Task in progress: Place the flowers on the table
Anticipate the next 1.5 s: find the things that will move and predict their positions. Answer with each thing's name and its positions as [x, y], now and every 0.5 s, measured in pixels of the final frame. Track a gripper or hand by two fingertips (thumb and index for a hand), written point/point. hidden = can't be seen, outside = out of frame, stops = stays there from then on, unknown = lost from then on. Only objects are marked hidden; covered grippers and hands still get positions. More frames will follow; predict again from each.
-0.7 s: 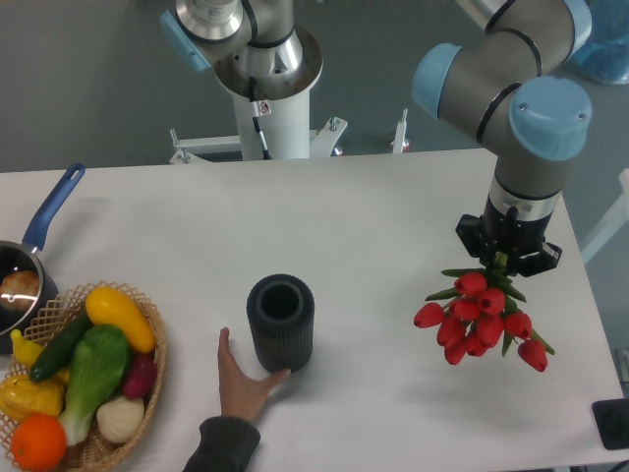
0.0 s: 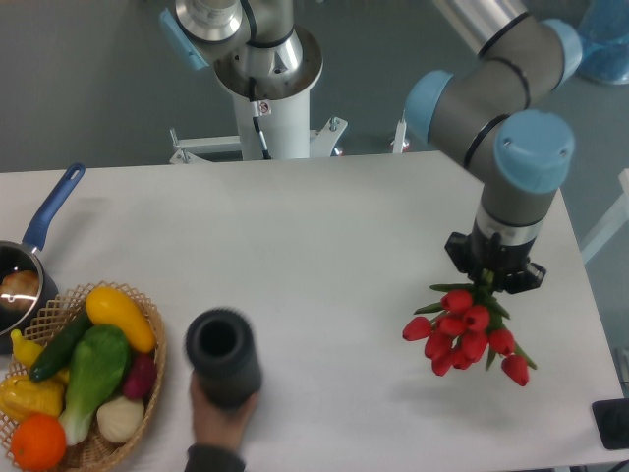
bunch of red tulips: [471, 324] [432, 339] [422, 357] [432, 365]
dark ribbed cylindrical vase: [224, 358] [202, 388] stops
human hand: [255, 396]/[194, 375] [244, 442]/[169, 409] outside outside
gripper: [486, 289]/[486, 289] [450, 308]/[450, 308] [465, 321]/[415, 295] [489, 313]/[435, 291]

